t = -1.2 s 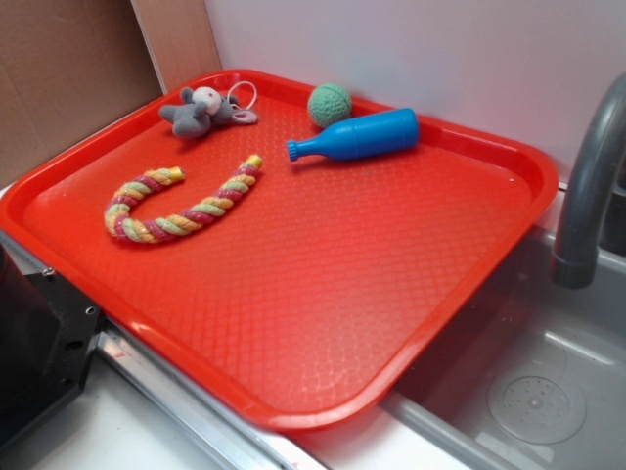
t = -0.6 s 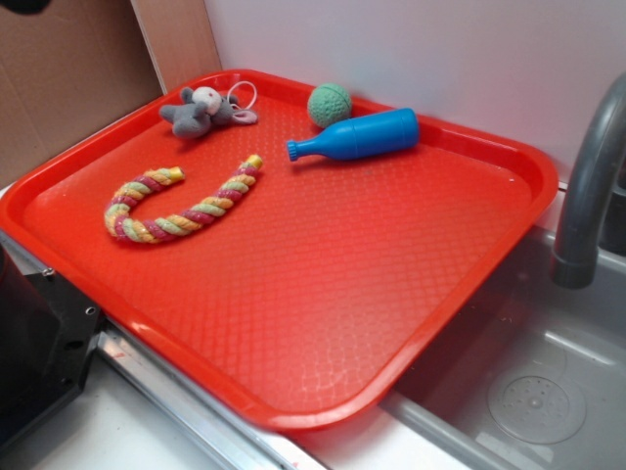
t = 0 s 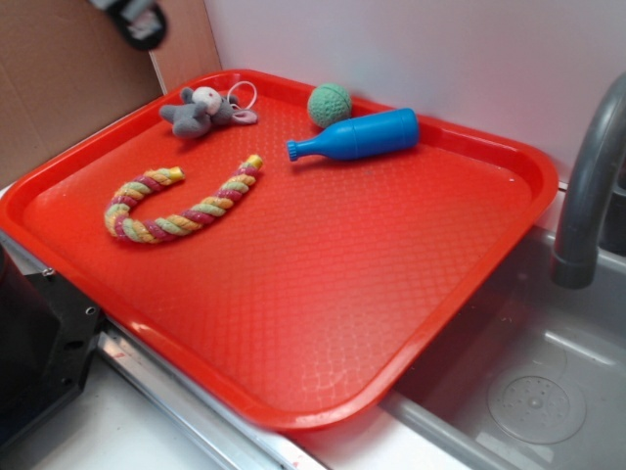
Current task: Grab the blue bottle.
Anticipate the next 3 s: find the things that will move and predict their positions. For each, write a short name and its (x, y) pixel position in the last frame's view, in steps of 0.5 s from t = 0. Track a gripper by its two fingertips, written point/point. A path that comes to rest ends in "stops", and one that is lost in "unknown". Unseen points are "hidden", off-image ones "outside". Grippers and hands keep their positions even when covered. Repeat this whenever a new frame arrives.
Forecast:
blue plastic bottle: (361, 136) (360, 135) (358, 129) (356, 124) (352, 125) (336, 120) (304, 97)
robot's right gripper: (122, 1)/(160, 30) (240, 46)/(282, 75) (319, 100)/(360, 122) (358, 119)/(393, 141) (361, 118)/(391, 141) (346, 108)/(377, 134) (277, 85)/(314, 98)

